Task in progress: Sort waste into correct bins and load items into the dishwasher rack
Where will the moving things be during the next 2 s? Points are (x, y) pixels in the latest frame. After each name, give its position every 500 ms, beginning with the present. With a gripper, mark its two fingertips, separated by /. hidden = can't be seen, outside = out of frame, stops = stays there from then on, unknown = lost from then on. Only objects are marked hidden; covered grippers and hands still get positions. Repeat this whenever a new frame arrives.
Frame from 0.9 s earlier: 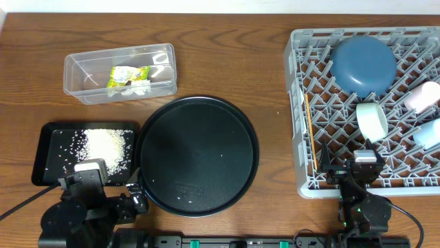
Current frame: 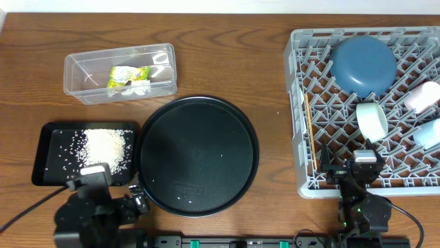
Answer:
robot's left gripper: (102, 180)/(143, 174) (108, 152)/(145, 147) (109, 145)/(146, 140) stops

